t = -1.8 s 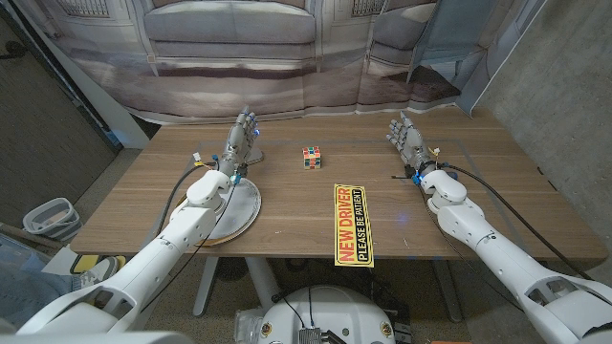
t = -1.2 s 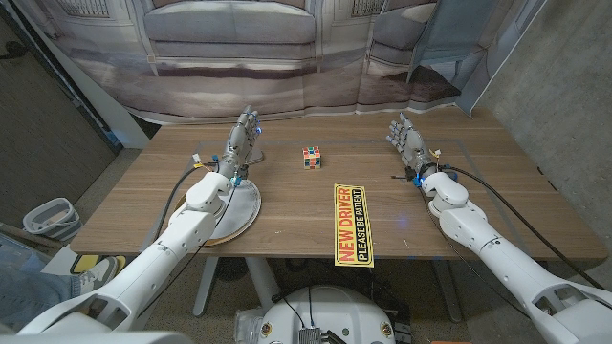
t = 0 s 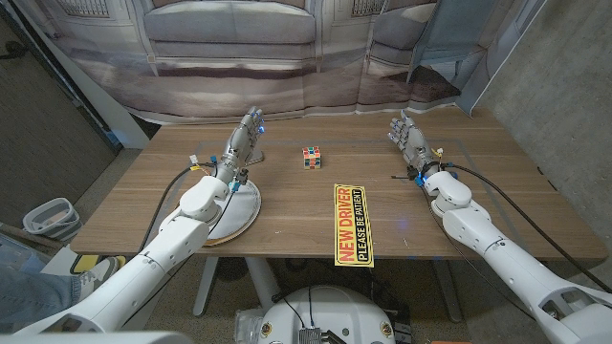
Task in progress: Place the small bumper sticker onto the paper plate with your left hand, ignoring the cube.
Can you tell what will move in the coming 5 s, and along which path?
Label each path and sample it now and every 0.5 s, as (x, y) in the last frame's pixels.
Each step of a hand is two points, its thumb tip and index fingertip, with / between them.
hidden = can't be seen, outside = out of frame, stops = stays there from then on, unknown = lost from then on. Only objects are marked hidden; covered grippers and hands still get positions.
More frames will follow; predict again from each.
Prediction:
left robot hand: (249, 116)/(254, 107) (251, 116)/(258, 106) (251, 117)/(259, 107) (254, 118)/(262, 108) (258, 118)/(267, 109) (263, 118)/(273, 108) (267, 119)/(277, 109) (271, 121)/(280, 109) (275, 124)/(283, 111) (281, 128)/(288, 114) (285, 132)/(292, 116)
right robot hand: (409, 119)/(403, 112) (411, 118)/(405, 110) (413, 117)/(407, 109) (414, 116)/(407, 108) (414, 115)/(407, 106) (414, 113)/(407, 104) (414, 112)/(408, 103) stops

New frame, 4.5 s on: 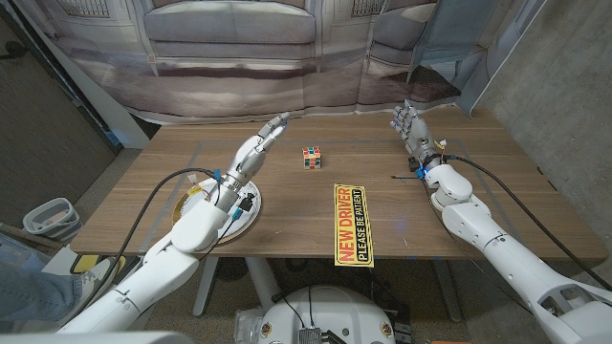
left robot hand: (281, 128)/(288, 114) (285, 132)/(292, 116) (291, 138)/(296, 118) (297, 143)/(302, 122) (304, 150)/(307, 126) (311, 156)/(313, 129) (317, 161)/(317, 133) (324, 166)/(322, 136) (331, 173)/(328, 140) (336, 179)/(333, 145) (340, 184)/(337, 148)

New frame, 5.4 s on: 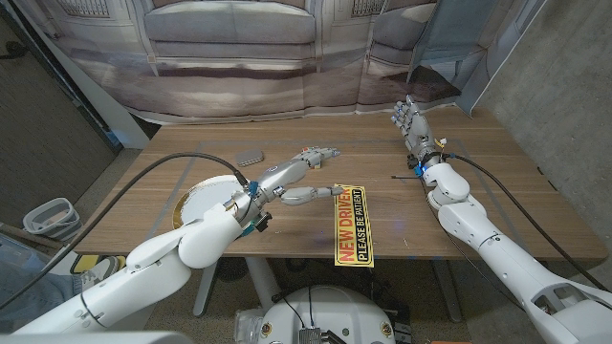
left robot hand: (342, 190)/(340, 152) (343, 196)/(342, 156) (344, 202)/(344, 160) (344, 208)/(345, 164) (344, 210)/(347, 167) (344, 213)/(349, 171) (345, 216)/(352, 175) (345, 219)/(354, 180) (346, 222)/(354, 183) (348, 226)/(353, 186) (347, 227)/(356, 191)

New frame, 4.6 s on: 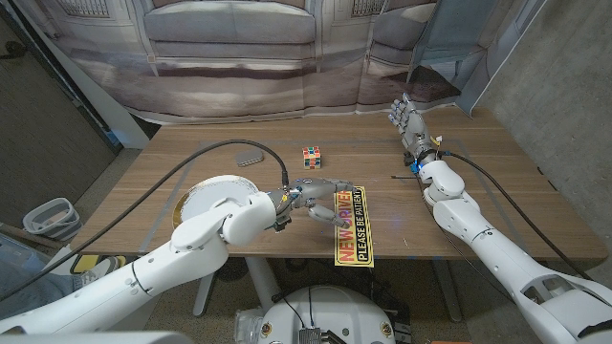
left robot hand: (348, 226)/(354, 187) (347, 227)/(357, 192) (348, 227)/(358, 193) (349, 228)/(360, 195) (350, 230)/(361, 197) (351, 231)/(362, 199) (354, 233)/(364, 201) (357, 235)/(366, 204) (359, 237)/(369, 207) stops

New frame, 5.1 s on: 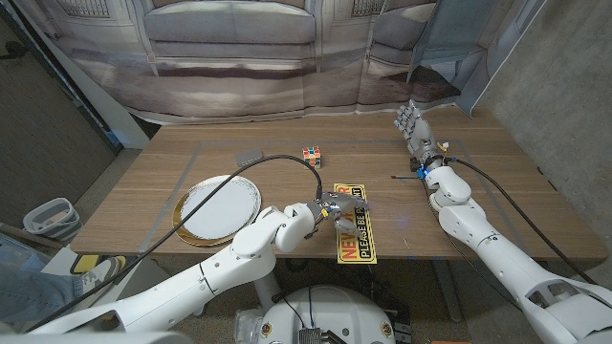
yellow bumper sticker: (354, 222) (352, 218) (349, 214) (347, 211) (343, 208) (340, 205) (339, 202) (338, 199) (337, 195) (337, 189) (338, 184)
left robot hand: (361, 234)/(368, 208) (357, 227)/(369, 205) (353, 220)/(370, 202) (350, 214)/(366, 201) (348, 210)/(362, 196) (345, 205)/(358, 192) (344, 201)/(356, 188) (343, 196)/(355, 185) (343, 194)/(354, 181) (342, 191)/(352, 178) (341, 188)/(351, 175)

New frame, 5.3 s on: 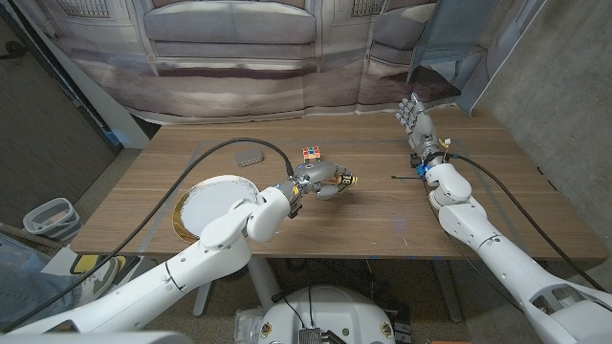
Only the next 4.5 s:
yellow bumper sticker: (338, 183) (336, 180) (332, 177) (329, 176) (325, 175) (320, 174) (316, 172) (312, 170) (306, 169) (299, 169)
left robot hand: (340, 187)/(350, 174) (338, 184)/(348, 172) (334, 182)/(344, 169) (329, 182)/(341, 167) (324, 181)/(337, 166) (319, 180)/(332, 165) (315, 180)/(327, 163) (311, 179)/(323, 161) (306, 179)/(318, 161) (299, 178)/(310, 159)

